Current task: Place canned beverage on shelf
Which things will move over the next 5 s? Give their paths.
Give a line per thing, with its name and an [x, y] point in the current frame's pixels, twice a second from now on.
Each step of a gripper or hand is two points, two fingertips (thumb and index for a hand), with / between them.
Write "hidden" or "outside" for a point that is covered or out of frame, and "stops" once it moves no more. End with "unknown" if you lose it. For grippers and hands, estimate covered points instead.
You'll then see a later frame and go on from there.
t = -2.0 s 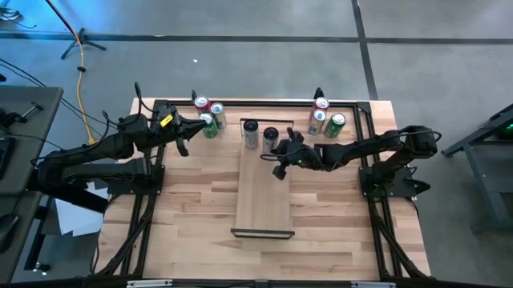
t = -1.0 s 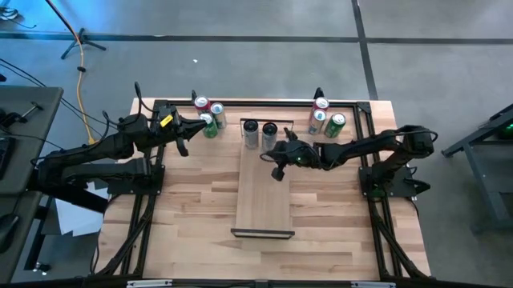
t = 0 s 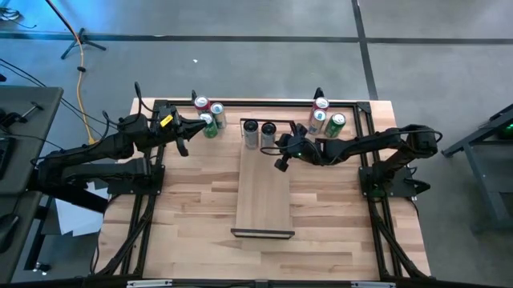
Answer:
robot's right gripper: [275, 142]/[275, 142] [273, 140]/[273, 140] [272, 138]/[272, 138] [272, 139]/[272, 139] [271, 140]/[271, 140] [281, 150]/[281, 150] [308, 137]/[308, 137] [316, 130]/[316, 130] [317, 129]/[317, 129] [314, 112]/[314, 112] [307, 108]/[307, 108]

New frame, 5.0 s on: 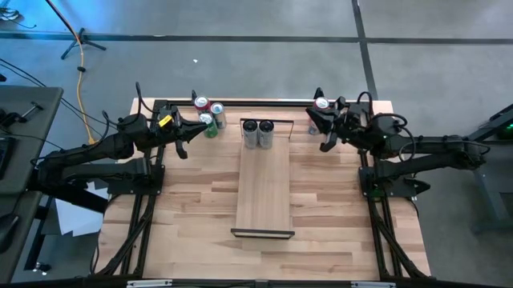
robot's left gripper: [207, 124]/[207, 124] [204, 98]/[205, 99] [196, 75]/[207, 79] [192, 73]/[204, 75] [198, 91]/[209, 93] [194, 95]/[205, 97] [194, 93]/[207, 97] [192, 93]/[209, 97] [194, 100]/[211, 103] stops
robot's right gripper: [307, 108]/[307, 108] [306, 108]/[306, 108] [304, 111]/[304, 111] [304, 112]/[304, 111] [301, 117]/[301, 117] stops

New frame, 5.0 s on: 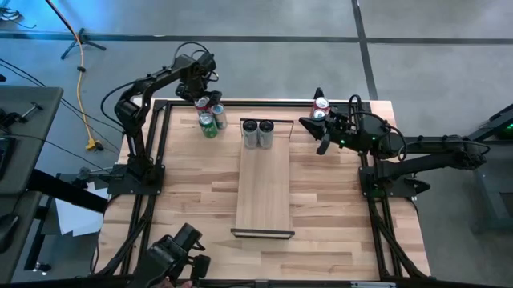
red can: [204, 109] [204, 109] [203, 103] [202, 96] [207, 92] [216, 89] [226, 85] [235, 111] [251, 146] hidden hidden
human hand: [191, 282]/[168, 278] [187, 281]/[168, 278] [183, 278]/[163, 277] [179, 275]/[158, 275] outside outside outside outside outside outside outside
robot's left gripper: [195, 104]/[211, 107] [196, 104]/[210, 107] [197, 104]/[208, 107] [196, 103]/[206, 105] [190, 64]/[201, 65] [195, 54]/[205, 55] [216, 71]/[224, 77] [224, 110]/[227, 122] [246, 137]/[249, 147] [247, 159]/[250, 171] [250, 168]/[251, 181]

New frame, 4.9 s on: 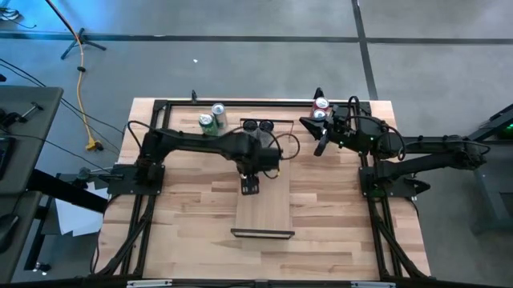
robot's left gripper: [250, 167]/[251, 180] [252, 171]/[253, 185] [252, 171]/[252, 185] [252, 172]/[252, 187] [252, 169]/[252, 187] [258, 155]/[257, 176] [250, 143]/[250, 165] [220, 116]/[224, 135] [211, 122]/[209, 142] stops

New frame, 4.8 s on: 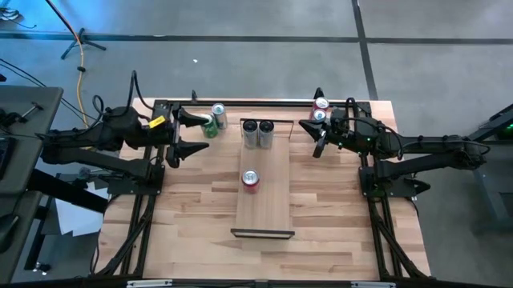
red can: [250, 182] [250, 182] [250, 182] [250, 182] [250, 182] [250, 182] [250, 181] [250, 179] [250, 177] [250, 169] [249, 164]
robot's left gripper: [209, 121]/[208, 141] [209, 133]/[209, 136] [211, 136]/[211, 136] [224, 160]/[224, 160] [221, 170]/[221, 170] [227, 193]/[227, 193] [242, 204]/[242, 204] [254, 198]/[254, 198] [257, 187]/[257, 187] [257, 177]/[257, 177] [255, 174]/[255, 174]

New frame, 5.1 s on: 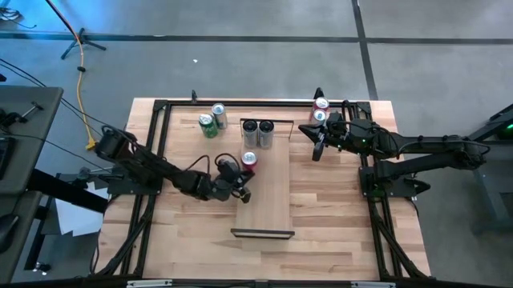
red can: [249, 163] [248, 157] [248, 154] [247, 151] stops
robot's left gripper: [254, 173]/[254, 173] [253, 167]/[253, 167] [251, 166]/[251, 166] [250, 158]/[250, 158] [247, 160]/[247, 160] [231, 148]/[231, 148] [238, 150]/[238, 150] [240, 146]/[240, 146] [237, 144]/[237, 144] [206, 116]/[206, 116] [209, 129]/[209, 129]

